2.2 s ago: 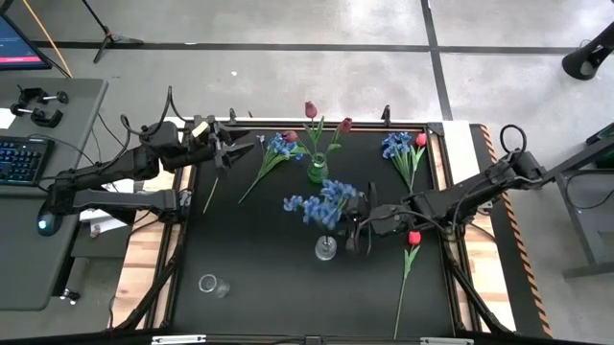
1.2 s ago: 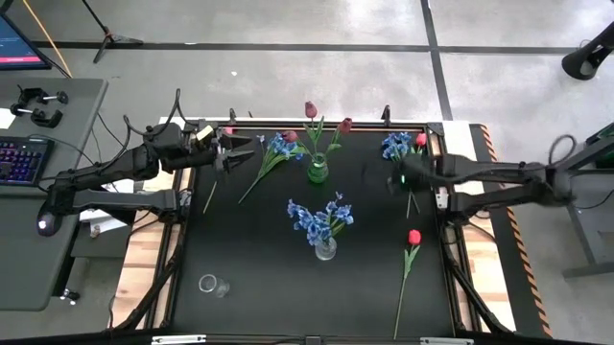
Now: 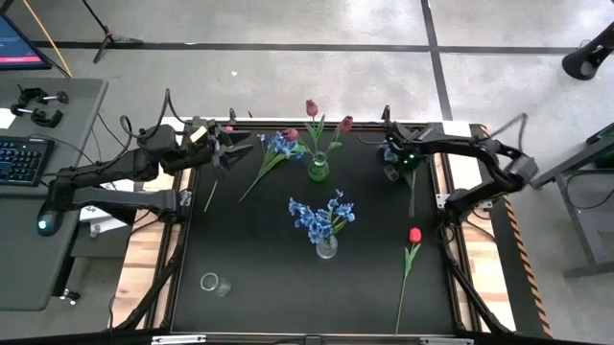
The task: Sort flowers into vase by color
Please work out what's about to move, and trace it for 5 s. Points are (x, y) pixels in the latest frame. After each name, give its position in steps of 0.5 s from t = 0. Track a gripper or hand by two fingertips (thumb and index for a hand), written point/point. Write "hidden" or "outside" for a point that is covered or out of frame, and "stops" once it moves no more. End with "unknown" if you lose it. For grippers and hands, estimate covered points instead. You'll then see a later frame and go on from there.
blue flower bunch: (401, 159) (400, 155) (377, 194) (348, 220) (335, 219) (331, 217) (325, 217) (333, 219) (332, 238) stops
left gripper: (251, 132)/(254, 147) (253, 131)/(256, 145) (257, 131)/(261, 145) (259, 131)/(263, 145) (259, 131)/(264, 145) (259, 131)/(264, 145) (259, 131)/(264, 145) (258, 129)/(264, 144) (254, 129)/(263, 142) (257, 143)/(267, 153) (261, 156)/(272, 165)
right gripper: (405, 171)/(410, 171) (397, 171)/(399, 174) (371, 206)/(372, 211) (344, 229)/(345, 234) (333, 227)/(334, 232) (331, 225)/(332, 230) (328, 225)/(329, 230) (335, 217)/(337, 238) (359, 215)/(363, 238) (370, 208)/(369, 229) (380, 202)/(375, 220)

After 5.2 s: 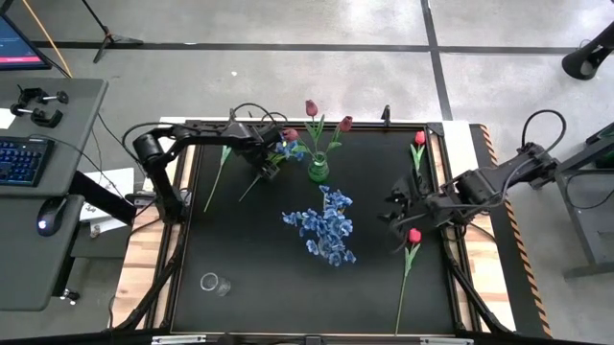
blue flower bunch: (274, 157) (274, 157) (274, 156) (274, 157) (274, 156) (269, 143) (248, 121) (220, 140) (249, 209) (274, 225) (261, 220)
left gripper: (262, 161)/(273, 170) (263, 162)/(273, 169) (266, 164)/(270, 167) (266, 165)/(270, 168) (266, 166)/(270, 168) (260, 155)/(264, 158) (240, 138)/(244, 141) (231, 160)/(233, 165) (259, 232)/(260, 237) (282, 245)/(283, 250) (274, 232)/(273, 237)
right gripper: (385, 199)/(378, 217) (385, 201)/(378, 218) (386, 200)/(380, 218) (386, 200)/(380, 218) (386, 200)/(380, 218) (386, 199)/(380, 218) (386, 197)/(380, 217) (385, 192)/(379, 212) (379, 189)/(376, 211) (370, 180)/(367, 198) (367, 181)/(364, 198)

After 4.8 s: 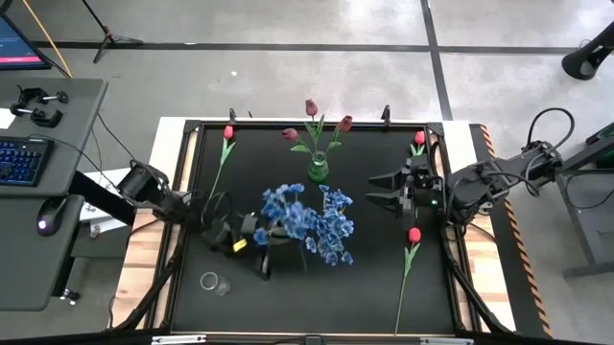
blue flower bunch: (319, 218) (319, 218) (319, 218) (319, 218) (319, 218) (321, 218) (323, 216) (324, 214) (324, 211) (329, 204) (333, 199)
blue flower bunch: (330, 240) (330, 240) (330, 240) (330, 240) (330, 240) (332, 239) (334, 238) (335, 236) (335, 231) (333, 220) (332, 214)
blue flower bunch: (287, 218) (222, 223) (190, 213) (236, 226) (261, 265) (285, 284) (301, 276) (310, 269) (316, 263) (324, 255) (329, 246)
left gripper: (292, 234)/(293, 239) (247, 230)/(245, 235) (224, 218)/(223, 223) (253, 235)/(250, 240) (270, 257)/(266, 261) (290, 268)/(286, 272) (306, 259)/(302, 263) (314, 251)/(311, 255) (319, 247)/(317, 251) (324, 242)/(323, 246) (328, 235)/(327, 239)
right gripper: (367, 179)/(365, 196) (366, 184)/(364, 201) (366, 185)/(364, 202) (366, 184)/(364, 201) (366, 186)/(364, 203) (368, 187)/(364, 205) (368, 187)/(365, 205) (368, 187)/(365, 205) (368, 187)/(365, 205) (368, 187)/(365, 205) (367, 196)/(365, 216)

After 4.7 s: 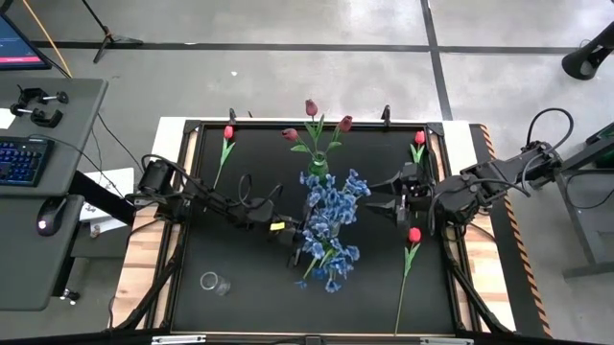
blue flower bunch: (332, 215) (332, 213) (333, 210) (331, 208) (329, 205) stops
blue flower bunch: (327, 253) (330, 241) (332, 234) (334, 228) (335, 221) (340, 217) (344, 214) (345, 213) (345, 212) (344, 223) (343, 226)
left gripper: (327, 241)/(325, 244) (329, 231)/(328, 235) (331, 226)/(330, 230) (332, 221)/(331, 225) (333, 216)/(332, 219) stops
right gripper: (368, 187)/(365, 205) (366, 202)/(366, 223) (348, 206)/(350, 230) (337, 205)/(340, 229) (328, 203)/(332, 226) (326, 206)/(330, 225) (324, 209)/(328, 224) stops

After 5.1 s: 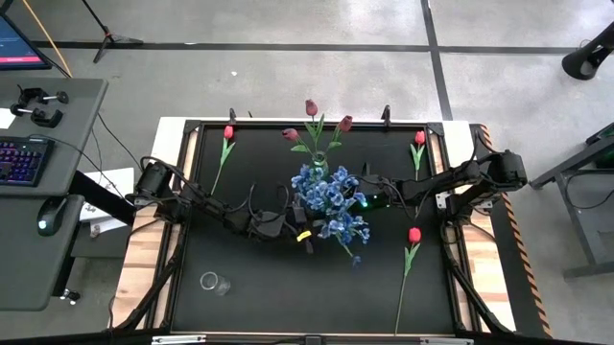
blue flower bunch: (343, 226) (314, 229) (310, 226) (316, 225) (324, 220) (324, 220) (325, 218) (317, 222) stops
dark pink tulip bunch: (317, 134) (317, 134) (317, 134) (317, 134) (317, 134) (317, 134) (317, 134) (317, 134) (317, 134) (317, 134) (296, 132)
left gripper: (333, 214)/(335, 218) (322, 215)/(323, 218) (315, 217)/(316, 220) (316, 217)/(316, 221) (319, 215)/(319, 219) (318, 210)/(321, 223) (317, 204)/(322, 226) (306, 198)/(309, 222) (282, 206)/(282, 228) (257, 192)/(259, 213) (258, 150)/(263, 171)
right gripper: (319, 211)/(323, 225) (317, 211)/(321, 225) (317, 211)/(321, 225) (317, 211)/(321, 225) (317, 211)/(321, 225) (317, 211)/(321, 225) (317, 211)/(321, 225) (317, 210)/(322, 226) (332, 202)/(341, 224) (366, 198)/(372, 204) (369, 195)/(373, 200)

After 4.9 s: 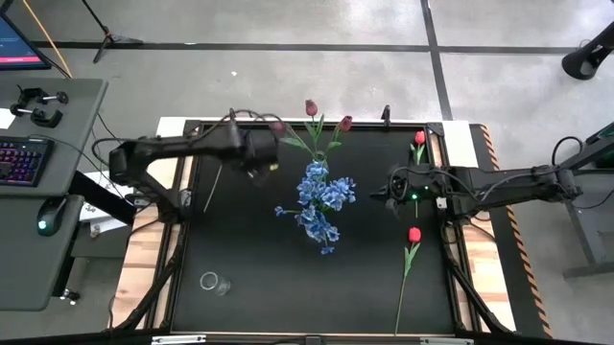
green glass vase: (319, 169) (300, 162) (297, 153) (297, 153) (297, 153) (297, 153) (297, 153) (297, 153) (293, 156) (291, 158) (291, 162)
dark pink tulip bunch: (313, 132) (258, 132) (256, 130) stops
left gripper: (266, 152)/(269, 175) (241, 143)/(251, 162) (242, 138)/(252, 157) (254, 125)/(259, 147) (278, 129)/(272, 150) (290, 135)/(282, 154) (291, 137)/(282, 156) (299, 143)/(287, 162) (299, 146)/(286, 164) (300, 149)/(286, 167) (303, 154)/(289, 171)
right gripper: (368, 195)/(373, 199) (369, 195)/(374, 199) (363, 188)/(368, 193) (348, 189)/(352, 194) (347, 188)/(351, 194) (349, 192)/(353, 198) stops
human hand: outside outside outside outside (248, 319)/(233, 328) (260, 313)/(243, 320) (260, 314)/(243, 320) (262, 313)/(248, 319) (262, 330)/(250, 326) (263, 343)/(254, 333) outside

